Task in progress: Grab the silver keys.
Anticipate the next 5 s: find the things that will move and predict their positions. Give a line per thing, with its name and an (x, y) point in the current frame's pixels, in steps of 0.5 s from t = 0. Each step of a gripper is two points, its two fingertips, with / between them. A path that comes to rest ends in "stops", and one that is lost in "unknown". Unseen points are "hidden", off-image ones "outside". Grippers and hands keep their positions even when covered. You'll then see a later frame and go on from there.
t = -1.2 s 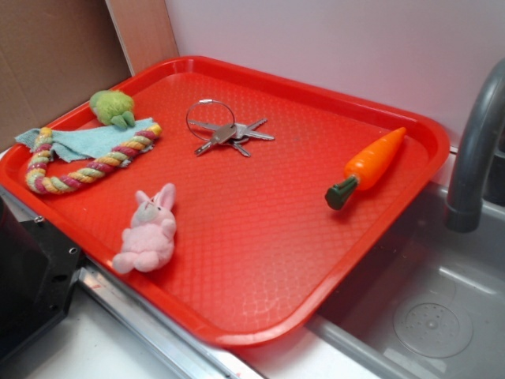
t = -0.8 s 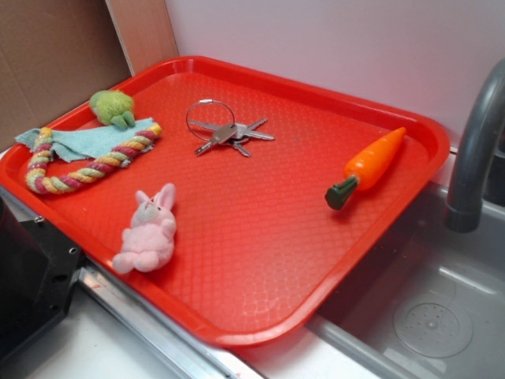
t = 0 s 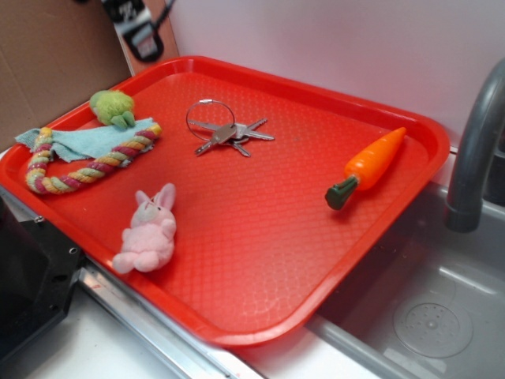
black robot gripper: (151, 61)/(152, 50) (154, 81)/(155, 69) (176, 104)/(176, 91) (210, 141)/(210, 125) (221, 143)/(221, 130) (216, 123)/(216, 115) (208, 122)/(208, 112) (203, 122)/(203, 109) (211, 132)/(210, 118) (230, 153)/(228, 138) (223, 134)/(222, 125)

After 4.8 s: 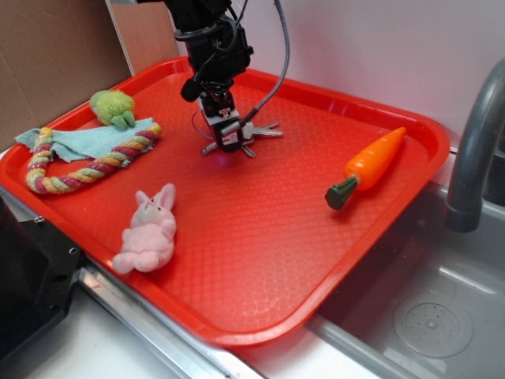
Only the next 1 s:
silver keys on a wire ring: (236, 133) (209, 110) (183, 86)
black robot gripper: (232, 150)/(231, 141) (210, 110)/(209, 102) (188, 70)/(187, 63)

